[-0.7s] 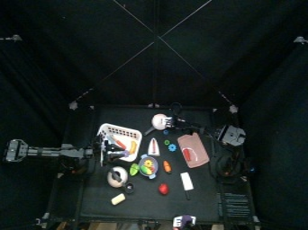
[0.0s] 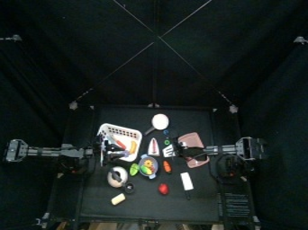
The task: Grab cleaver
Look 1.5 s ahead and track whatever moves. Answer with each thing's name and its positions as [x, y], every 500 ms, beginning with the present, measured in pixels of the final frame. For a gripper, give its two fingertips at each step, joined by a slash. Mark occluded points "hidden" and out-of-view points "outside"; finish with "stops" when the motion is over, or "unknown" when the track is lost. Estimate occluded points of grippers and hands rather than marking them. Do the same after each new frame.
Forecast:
robot's right gripper: [162, 152]/[169, 149] [176, 182]/[184, 177] [184, 197]/[191, 191] [184, 200]/[190, 194]

